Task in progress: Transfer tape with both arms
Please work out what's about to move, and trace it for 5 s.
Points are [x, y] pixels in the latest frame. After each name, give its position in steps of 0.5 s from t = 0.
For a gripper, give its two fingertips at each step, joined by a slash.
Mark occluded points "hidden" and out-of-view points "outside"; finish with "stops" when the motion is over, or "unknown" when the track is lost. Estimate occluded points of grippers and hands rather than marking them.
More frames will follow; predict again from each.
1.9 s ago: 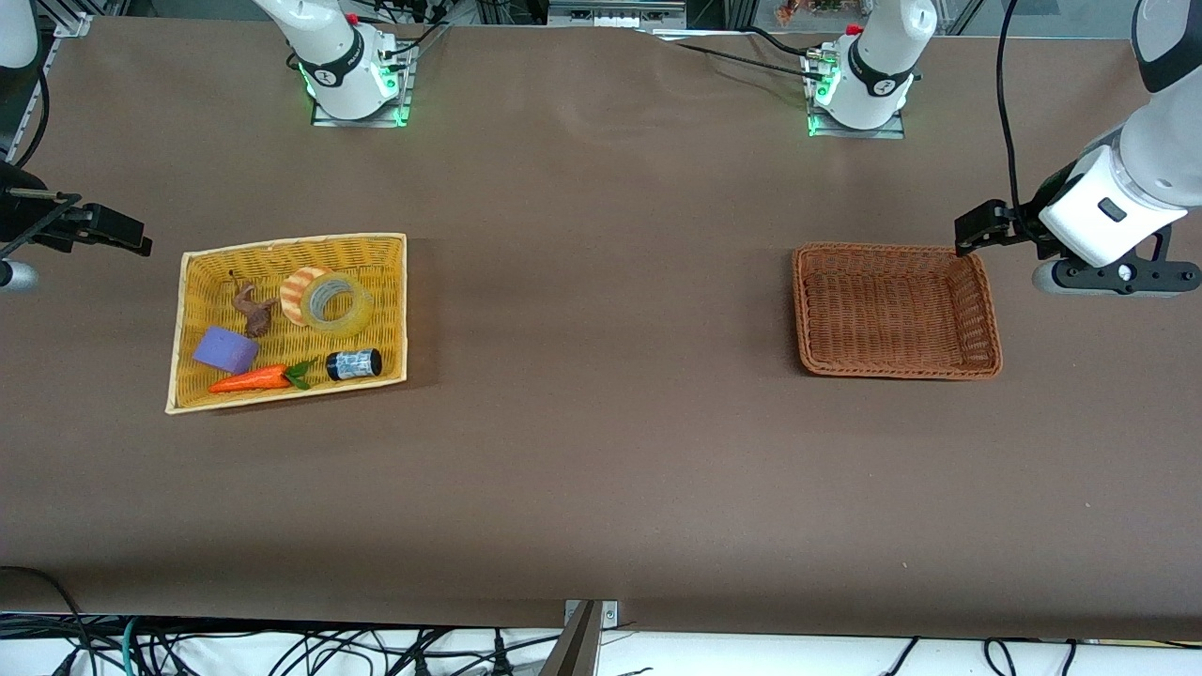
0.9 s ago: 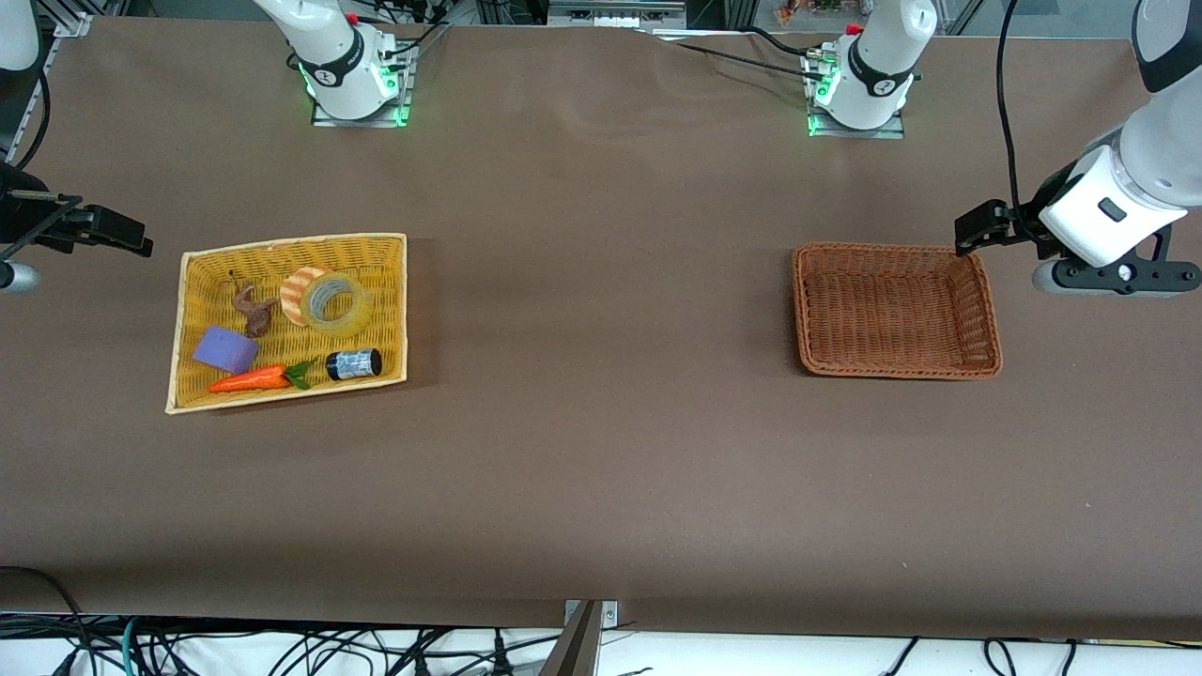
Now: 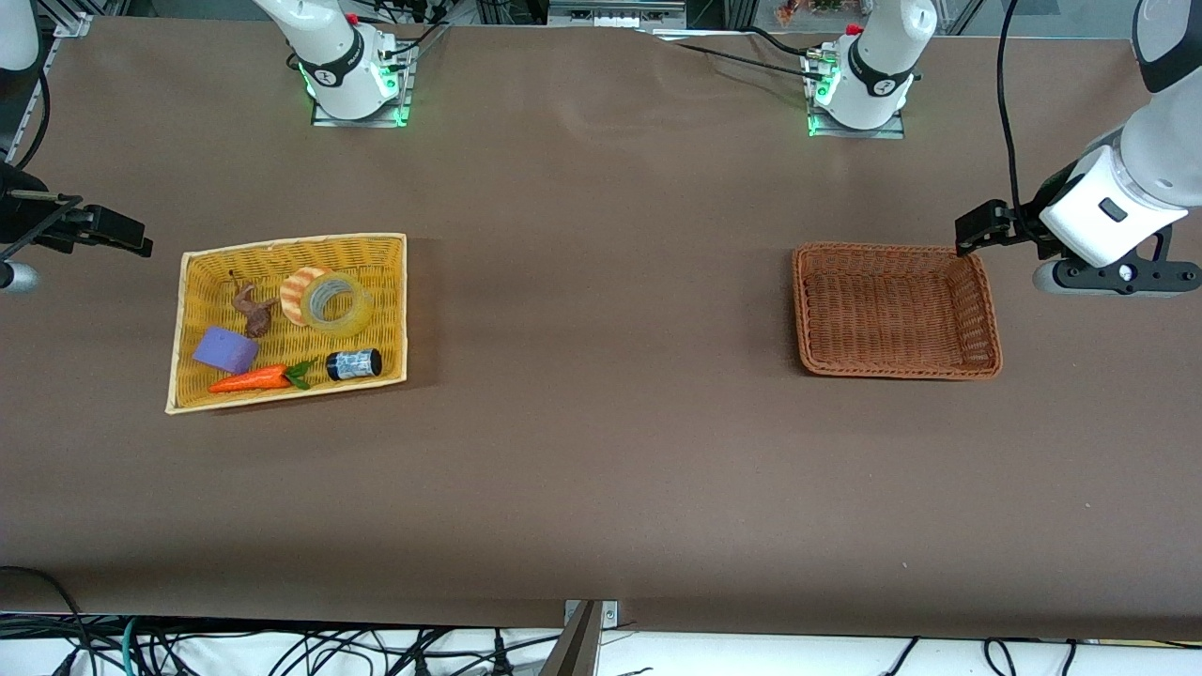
yellow tape roll: [334, 302] [334, 302] [334, 302] [334, 302] [334, 302] [334, 302] [334, 302] [334, 302] hidden hidden [603, 287]
robot's right gripper: [75, 246]/[146, 249] [79, 249]/[150, 252] [124, 277]/[189, 279] [261, 319]/[315, 322] [319, 304]/[368, 307] [334, 295]/[382, 297] [345, 296]/[381, 295] [354, 301]/[365, 300] [339, 294]/[352, 292] [502, 272]/[516, 273] [624, 275]/[636, 275]

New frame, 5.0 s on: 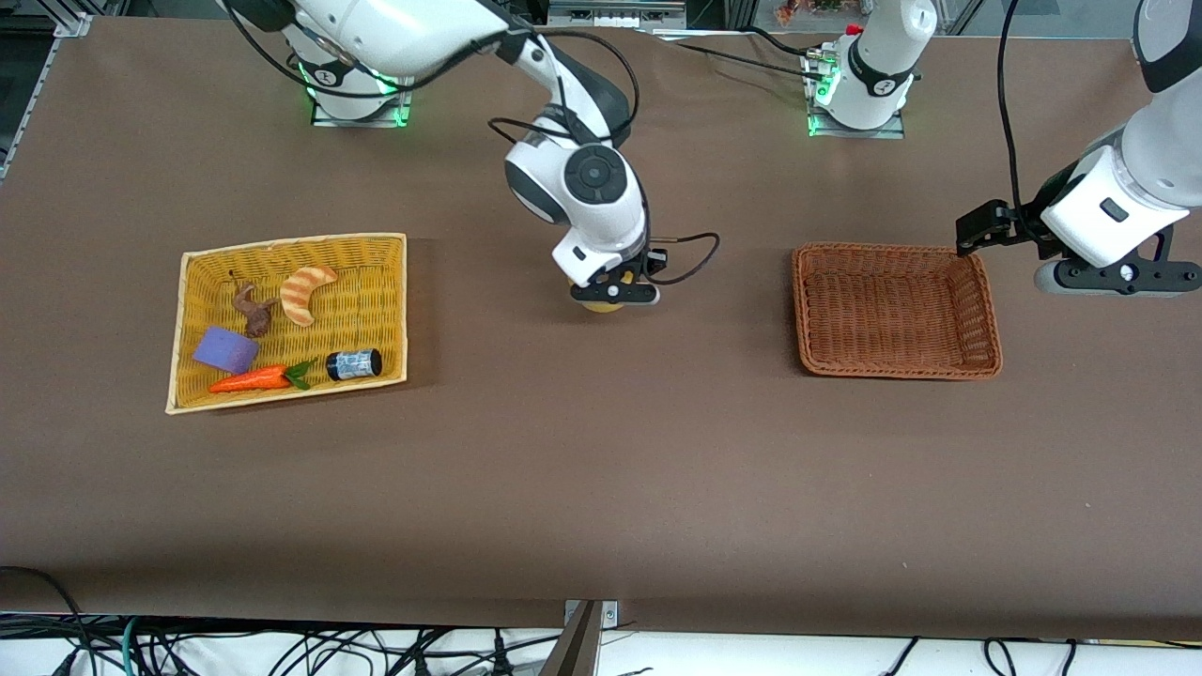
yellow tape roll: [603, 287] [603, 287] [603, 287] [603, 287] [603, 287] [603, 287] [603, 287] [603, 287] [604, 291] [670, 296] [794, 293]
robot's left gripper: [962, 248]/[1036, 250] [960, 247]/[1034, 250] [946, 248]/[1018, 252] [919, 248]/[987, 254] [811, 260]/[870, 264] [689, 271]/[741, 267] [613, 274]/[658, 262] [598, 277]/[641, 264] [611, 276]/[628, 271] [673, 293]/[684, 291] [820, 290]/[832, 292]
robot's right gripper: [625, 275]/[637, 276] [620, 286]/[632, 287] [619, 291]/[651, 293] [433, 295]/[497, 290] [184, 306]/[248, 299] [139, 300]/[206, 297] [40, 236]/[121, 241] [84, 171]/[159, 176] [92, 182]/[163, 186] [90, 220]/[158, 224] [86, 222]/[155, 226]

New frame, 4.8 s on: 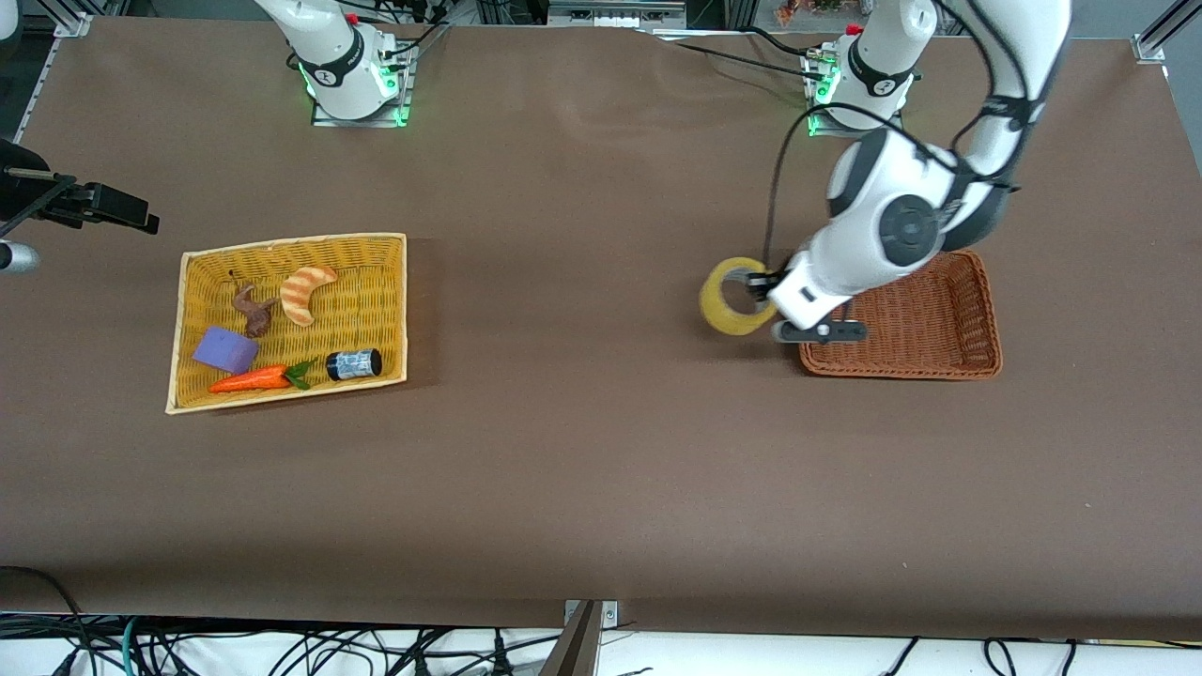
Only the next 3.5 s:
yellow tape roll: [738, 297] [853, 289] [862, 298] stops
robot's left gripper: [757, 294]/[769, 294] [877, 294]/[888, 298] [879, 300]/[894, 305] [884, 291]/[930, 308] [925, 276]/[982, 299] [968, 225]/[1040, 249] [959, 220]/[1034, 239] [976, 223]/[1051, 239]

